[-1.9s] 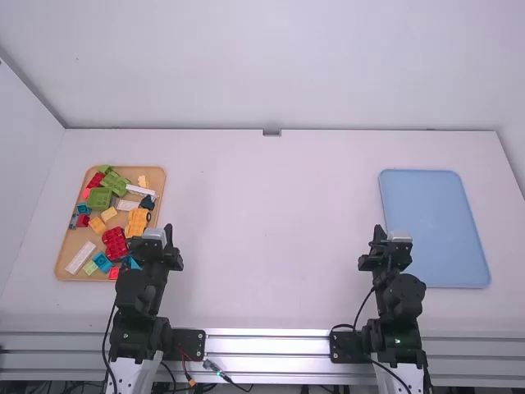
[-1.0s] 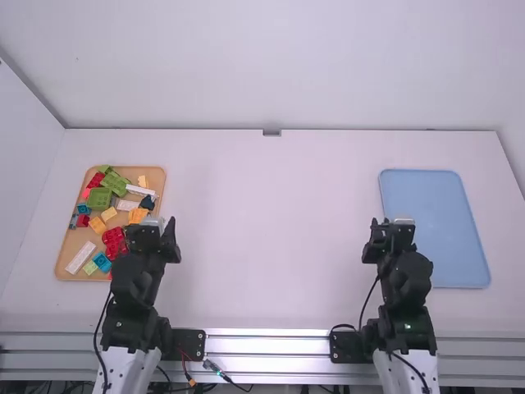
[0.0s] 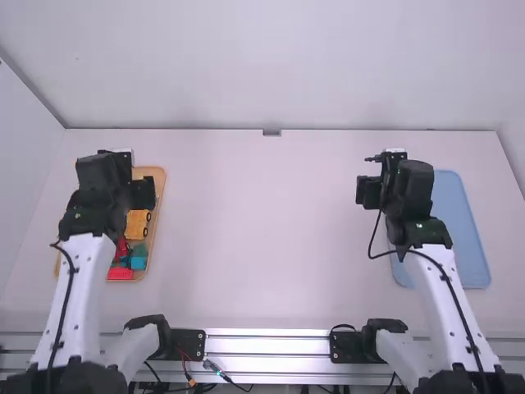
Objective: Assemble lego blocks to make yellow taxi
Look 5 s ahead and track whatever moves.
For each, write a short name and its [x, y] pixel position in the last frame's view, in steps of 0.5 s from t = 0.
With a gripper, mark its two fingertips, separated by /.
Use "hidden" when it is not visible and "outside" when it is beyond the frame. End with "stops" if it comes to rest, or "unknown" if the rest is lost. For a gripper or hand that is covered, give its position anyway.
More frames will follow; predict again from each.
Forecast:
yellow wheeled car base: [137, 223] [137, 223] [137, 223] [135, 226] [133, 228] [132, 228] [132, 215] [189, 195] [255, 237] [261, 247] [264, 250]
robot's left gripper: [119, 187]/[151, 185] [114, 194]/[147, 196] [124, 206]/[154, 210] [114, 217]/[144, 217] [115, 223]/[146, 219] [123, 225]/[139, 221] [120, 221]/[137, 217] [180, 183]/[195, 190] [265, 224]/[262, 241] [271, 238]/[266, 254] [276, 240]/[271, 256]
robot's right gripper: [359, 178]/[390, 176] [353, 165]/[389, 161] [353, 159]/[389, 154] [353, 158]/[390, 153] [345, 158]/[382, 151] stops

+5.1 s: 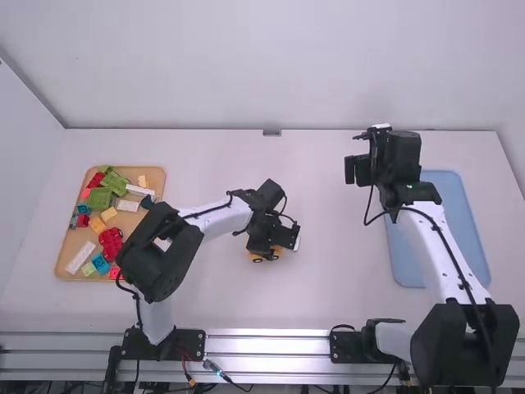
robot's left gripper: [276, 240]/[271, 256] [276, 234]/[267, 264] [237, 169]/[247, 199] [143, 157]/[176, 162] [118, 170]/[151, 163] [132, 176]/[157, 171] [134, 180]/[154, 176] [136, 185]/[156, 181] [139, 185]/[154, 182] [141, 187]/[154, 184] [145, 187]/[151, 186]

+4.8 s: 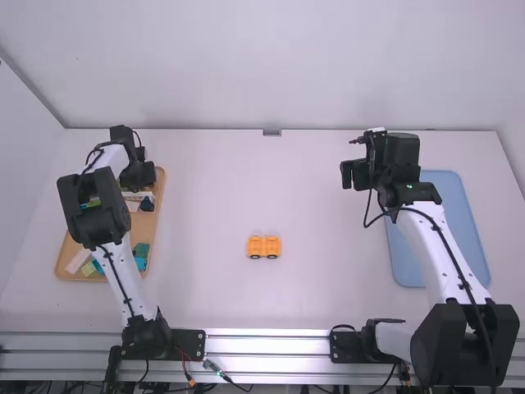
robot's left gripper: [143, 186]/[151, 184] [145, 187]/[150, 186] [141, 177]/[147, 176] [218, 159]/[222, 163] [249, 188]/[251, 194] [258, 195]/[259, 201] [264, 192]/[265, 199] [267, 190]/[269, 196] [268, 191]/[270, 198] [268, 189]/[269, 195] [264, 172]/[275, 206]
robot's right gripper: [342, 166]/[377, 159] [342, 166]/[377, 159] [341, 158]/[376, 152] [318, 159]/[346, 154] [309, 178]/[323, 174] [279, 195]/[285, 187] [272, 199]/[276, 192] [269, 196]/[274, 190] [265, 195]/[270, 190] stops

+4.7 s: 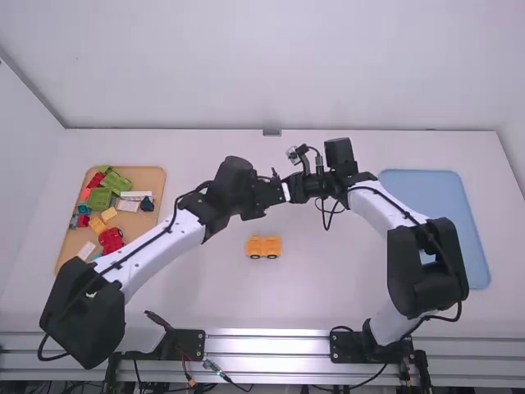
small yellow brick: hidden hidden hidden [279, 202] [273, 212] [271, 213] [271, 212] [271, 211] [272, 209] [255, 220] [220, 240]
robot's left gripper: [268, 188]/[270, 194] [259, 182]/[270, 216] [250, 178]/[260, 210] [259, 188]/[265, 218] [261, 197]/[264, 229] [263, 200]/[265, 230] [269, 200]/[271, 225] [268, 204]/[270, 221] [268, 208]/[269, 215] [251, 219]/[252, 226] [218, 233]/[218, 240]
robot's right gripper: [266, 192]/[269, 190] [274, 190]/[277, 187] [282, 193]/[285, 187] [278, 206]/[278, 197] [271, 214]/[271, 205] [273, 217]/[272, 207] [272, 218]/[270, 208] [271, 218]/[270, 208] [271, 218]/[270, 202] [275, 222]/[275, 189] [281, 211]/[287, 183]

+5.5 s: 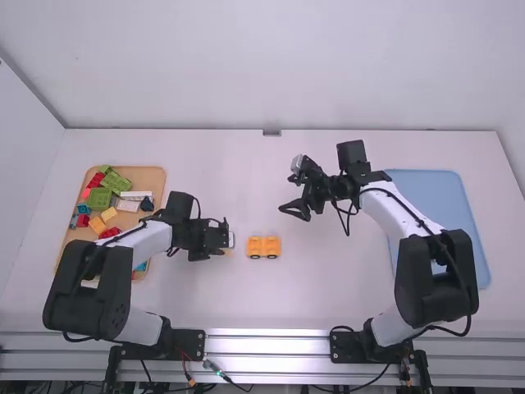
robot's left gripper: [223, 243]/[223, 251] [224, 245]/[224, 252] [227, 233]/[226, 263] [228, 223]/[225, 254] [228, 215]/[227, 247] [229, 225]/[229, 256] [229, 224]/[229, 255] [228, 224]/[229, 255] [226, 227]/[228, 254] [227, 232]/[228, 254] [227, 236]/[228, 248]
robot's right gripper: [280, 208]/[288, 180] [280, 209]/[288, 181] [281, 209]/[290, 181] [282, 208]/[291, 180] [280, 226]/[285, 195] [277, 245]/[280, 213] [272, 252]/[274, 222] stops

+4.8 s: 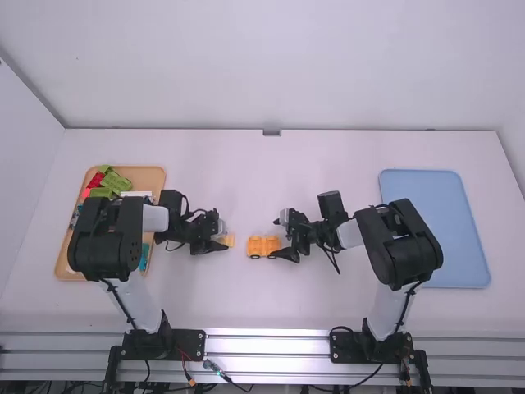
yellow wheeled car base: [263, 247] [263, 247] [263, 247] [263, 247] [263, 247] [263, 247] [263, 243] [263, 234] [266, 234] stops
small yellow brick: [227, 240] [227, 240] [227, 241] [226, 243] [226, 231] [229, 225] [237, 227] [247, 229] [258, 231] stops
robot's left gripper: [227, 234]/[227, 247] [227, 237]/[228, 249] [227, 239]/[227, 247] [226, 240]/[226, 247] [226, 222]/[227, 229] [229, 223]/[230, 231] [234, 225]/[234, 232] [247, 227]/[247, 234] [258, 229]/[257, 237] stops
robot's right gripper: [271, 252]/[274, 223] [272, 253]/[274, 223] [272, 253]/[275, 224] [272, 253]/[276, 224] [267, 255]/[270, 225] [265, 258]/[269, 229] [263, 249]/[266, 231] [265, 241]/[270, 224] [267, 241]/[273, 225] [265, 249]/[275, 221] [272, 249]/[275, 221]

